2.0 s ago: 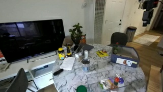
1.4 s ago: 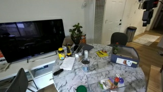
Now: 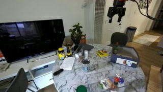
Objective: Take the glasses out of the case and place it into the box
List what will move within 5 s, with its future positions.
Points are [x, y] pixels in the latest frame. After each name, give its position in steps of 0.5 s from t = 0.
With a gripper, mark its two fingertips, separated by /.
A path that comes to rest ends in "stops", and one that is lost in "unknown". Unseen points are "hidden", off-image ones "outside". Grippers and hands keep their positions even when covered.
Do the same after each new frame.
gripper: [118, 22]/[110, 23] [114, 21]/[104, 21] [106, 21]/[96, 20] [100, 22]/[91, 21] [90, 33]/[82, 32] [85, 37]/[77, 37] [82, 41]/[75, 40] [80, 43]/[74, 42] [78, 45]/[75, 45] [80, 46]/[76, 45] [80, 48]/[78, 48]

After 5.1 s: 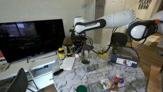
white-framed sunglasses: [78, 50] [78, 50] [77, 51] [77, 50] [77, 47] [77, 37] [86, 33] [92, 38] [93, 39] [96, 41] [93, 41]
gripper: [80, 49]/[77, 49] [80, 51]/[76, 50] [79, 51]/[78, 51] [77, 48]/[77, 48] [77, 44]/[76, 44] [78, 32]/[77, 32] [87, 28]/[86, 28] [92, 34]/[91, 34] [94, 35]/[93, 35] [94, 36]/[93, 37] [91, 36]/[90, 36]

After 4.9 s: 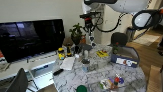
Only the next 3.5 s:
white-framed sunglasses: [92, 41] [95, 39] [97, 36] [98, 34] [99, 35] [111, 38] [119, 41] [122, 43]
gripper: [91, 36]/[90, 36] [90, 35]/[89, 35] [94, 30]/[93, 30] [98, 30]/[98, 30] [99, 30]/[98, 30] [111, 33]/[110, 33] [120, 36]/[120, 37] [120, 39]/[120, 40]

